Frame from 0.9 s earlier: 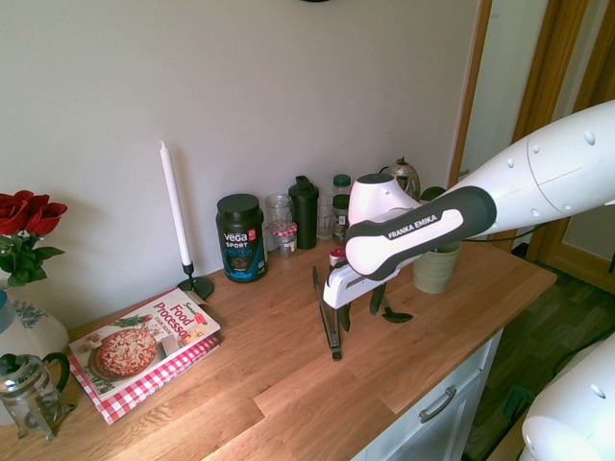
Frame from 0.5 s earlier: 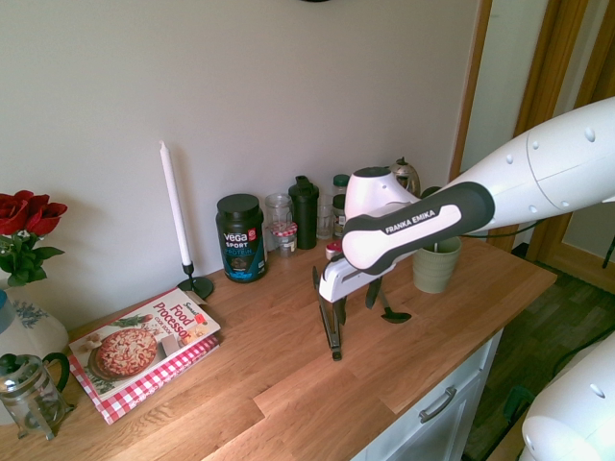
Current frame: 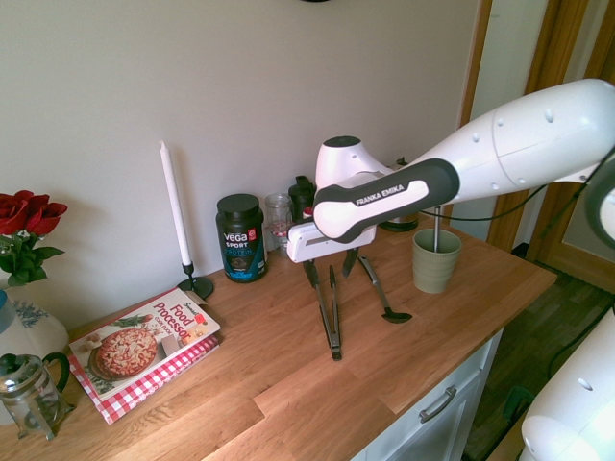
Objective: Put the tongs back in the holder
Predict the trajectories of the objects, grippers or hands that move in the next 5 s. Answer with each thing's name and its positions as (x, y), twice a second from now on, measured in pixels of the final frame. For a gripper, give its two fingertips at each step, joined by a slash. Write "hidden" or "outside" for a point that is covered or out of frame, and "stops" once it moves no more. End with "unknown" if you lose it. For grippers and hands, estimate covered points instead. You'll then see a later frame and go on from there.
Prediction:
black and steel tongs: (329, 314) (329, 314) (329, 314) (329, 314) (329, 314) (330, 313) (333, 306) (335, 271) (362, 207) (411, 171) (435, 210)
robot gripper: (314, 288)/(345, 277) (299, 285)/(330, 277) (295, 288)/(326, 281) (295, 292)/(325, 287) (302, 296)/(323, 292) (312, 300)/(322, 297) (318, 290)/(323, 288) (322, 250)/(327, 248) (352, 188)/(357, 187) (400, 155)/(406, 153) (426, 197)/(431, 195)

